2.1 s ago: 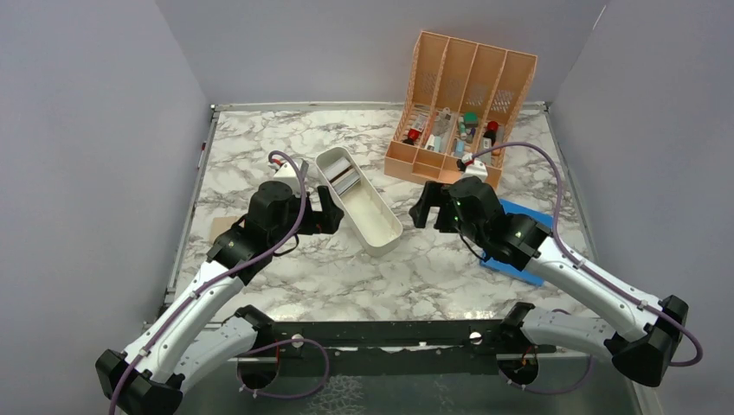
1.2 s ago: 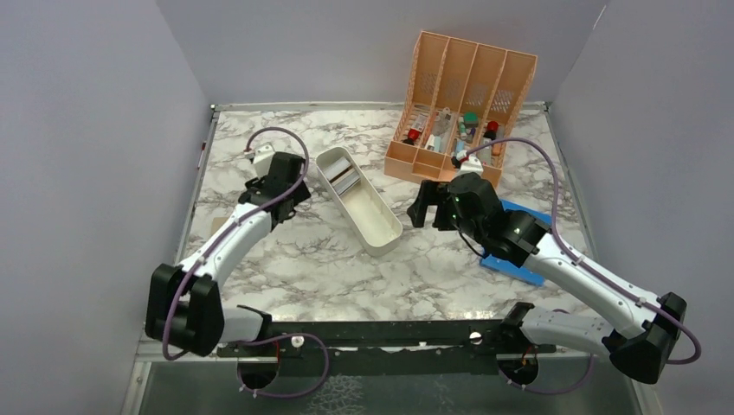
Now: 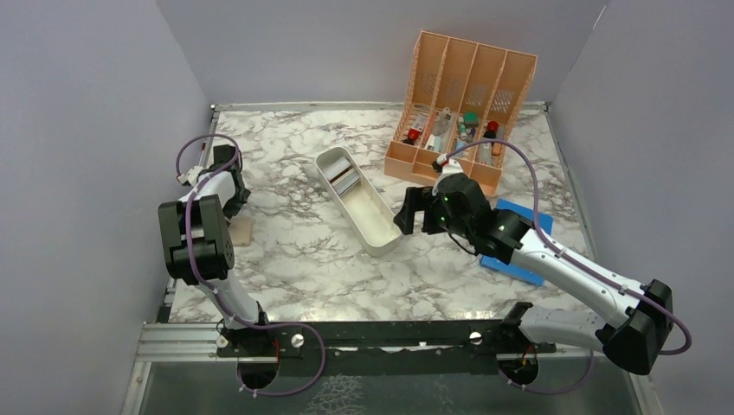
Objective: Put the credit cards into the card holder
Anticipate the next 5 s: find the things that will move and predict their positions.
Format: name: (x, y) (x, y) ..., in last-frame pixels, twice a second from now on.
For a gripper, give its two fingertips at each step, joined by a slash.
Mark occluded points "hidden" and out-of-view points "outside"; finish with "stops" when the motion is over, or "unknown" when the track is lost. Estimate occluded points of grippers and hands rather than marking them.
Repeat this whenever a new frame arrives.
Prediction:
tan card holder: (229, 230) (250, 238) (284, 251) (319, 264) (326, 267) (330, 268) (336, 270) (336, 269) (346, 268) (357, 270) (376, 288)
robot's left gripper: (224, 226)/(236, 206) (241, 227)/(251, 213) (287, 227)/(300, 218) (321, 253)/(341, 242) (313, 259)/(326, 254) (314, 274)/(327, 269) (317, 255)/(334, 248) (277, 223)/(303, 211) (273, 231)/(299, 219) (297, 239)/(324, 230) (319, 264)/(343, 257)
robot's right gripper: (396, 218)/(427, 214) (398, 224)/(428, 220) (400, 230)/(431, 227) (392, 244)/(417, 242) (391, 250)/(412, 249) (389, 269)/(402, 270) (365, 275)/(377, 275) (350, 274)/(364, 274) (345, 272)/(350, 272) (368, 269)/(368, 269) (412, 283)/(413, 283)

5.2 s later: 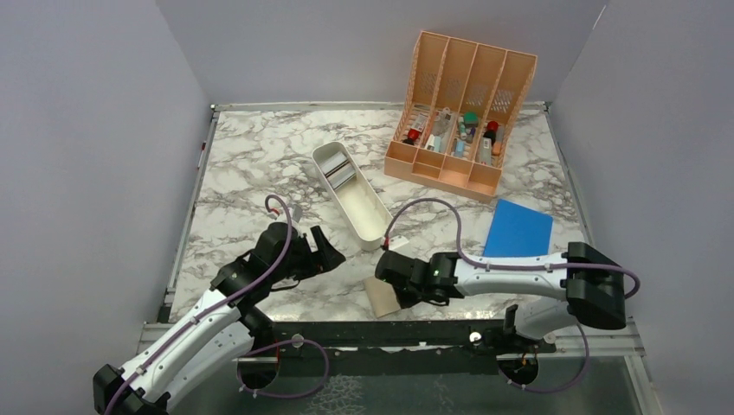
tan card holder: (384, 295) (380, 298) (380, 298) (379, 298) (378, 296) (377, 296) (377, 297) (378, 297) (380, 297) (390, 287) (421, 285)
robot's left gripper: (322, 264)/(344, 258) (333, 277)/(343, 273) (352, 283)/(352, 283) (356, 287)/(356, 287) (358, 287)/(358, 287) (359, 287)/(359, 287) (364, 282)/(364, 282) (364, 293)/(364, 293) (366, 293)/(366, 293) (373, 294)/(373, 294) (367, 275)/(375, 274)
robot's right gripper: (399, 298)/(402, 297) (381, 296)/(392, 291) (375, 299)/(397, 290) (380, 296)/(401, 292) (375, 301)/(394, 299) (369, 297)/(381, 296) (367, 288)/(377, 286) (387, 297)/(405, 299) (374, 296)/(389, 299) (394, 287)/(396, 287) (428, 282)/(434, 282)

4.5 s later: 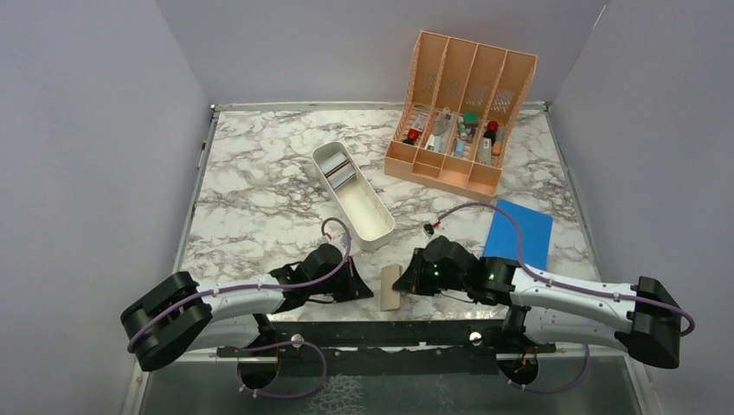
tan card holder: (391, 287) (421, 285) (417, 290) (414, 292) (414, 292) (411, 293) (409, 292) (407, 291) (407, 291) (402, 289) (398, 288)
robot's left gripper: (373, 294)/(373, 294) (366, 275)/(374, 274) (359, 274)/(366, 273) (380, 285)/(385, 285) (405, 284)/(411, 285) (399, 292)/(405, 293) (396, 292)/(410, 294) (405, 293)/(405, 293) (389, 289)/(389, 289) (383, 286)/(383, 286) (396, 276)/(396, 276)
robot's right gripper: (396, 286)/(398, 286) (426, 282)/(433, 282) (391, 294)/(404, 291) (408, 292)/(420, 290) (423, 283)/(432, 284) (419, 290)/(420, 291) (415, 287)/(415, 287) (415, 287)/(415, 287) (418, 287)/(418, 287) (410, 273)/(429, 276) (403, 277)/(422, 280)

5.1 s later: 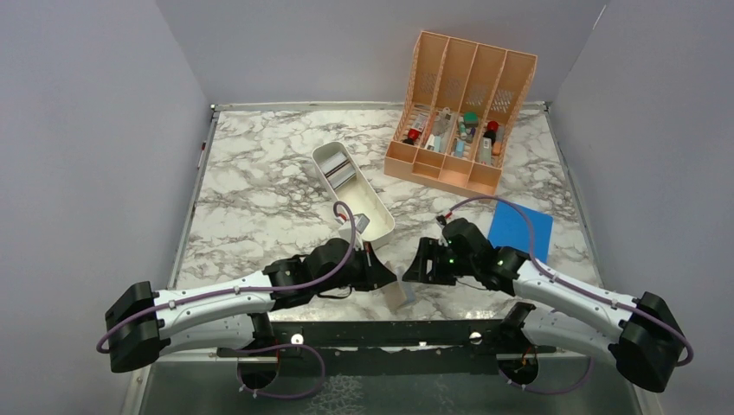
tan card holder: (398, 288) (392, 283) (382, 284) (373, 287) (374, 287) (375, 287) (374, 287) (377, 281) (384, 281) stops
robot's left gripper: (395, 277)/(395, 277) (364, 280)/(364, 280) (342, 282)/(342, 282) (337, 286)/(337, 286) (349, 291)/(351, 291) (348, 289)/(352, 289) (347, 291)/(350, 291) (354, 292)/(358, 292) (366, 293)/(370, 293) (367, 283)/(378, 283) (379, 285)/(385, 285)
robot's right gripper: (404, 278)/(422, 280) (402, 286)/(416, 288) (393, 292)/(404, 295) (387, 287)/(394, 289) (388, 285)/(393, 286) (397, 278)/(407, 279) (393, 289)/(399, 290) (393, 284)/(393, 284) (399, 285)/(400, 285) (407, 288)/(408, 289) (408, 288)/(410, 289)

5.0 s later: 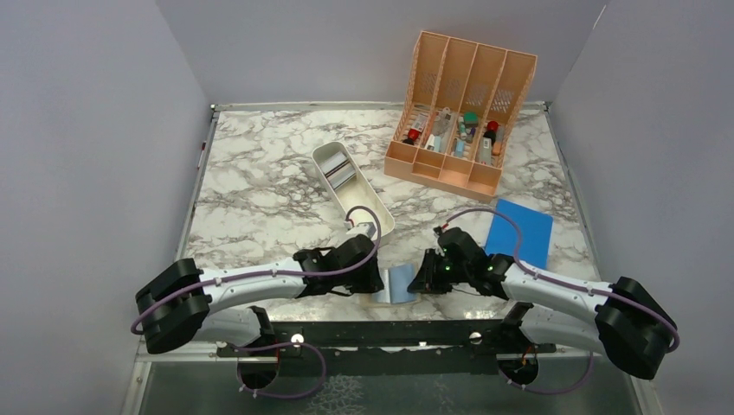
robot's left gripper: (378, 285)/(383, 286) (372, 284)/(376, 285) (367, 288)/(368, 288) (366, 282)/(372, 282) (363, 229)/(370, 231) (350, 162)/(362, 169) (350, 159)/(363, 173) (350, 153)/(363, 166) (335, 159)/(347, 171) (330, 170)/(344, 188) (329, 164)/(343, 182)

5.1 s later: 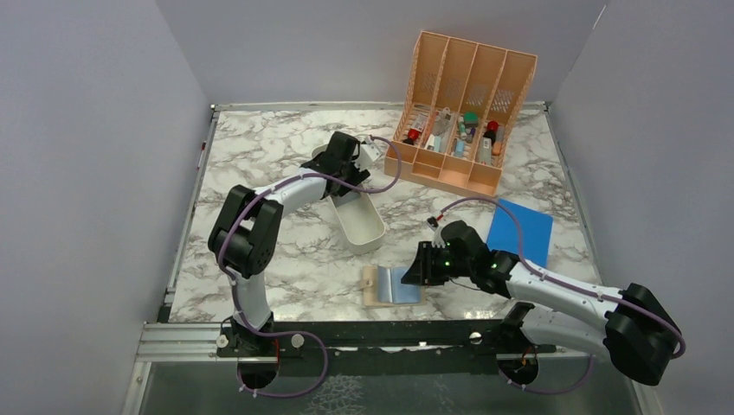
grey credit card with black stripe: hidden hidden hidden hidden hidden hidden (373, 187) (377, 224) (381, 269) (382, 284) (382, 288)
robot's left gripper: (329, 164)/(343, 181) (326, 159)/(338, 177) (327, 152)/(336, 165) (332, 160)/(333, 162) (333, 158)/(333, 158) (336, 158)/(336, 158) (354, 144)/(354, 144) (382, 230)/(382, 230) (377, 267)/(377, 267) (380, 276)/(380, 276) (380, 280)/(380, 280)

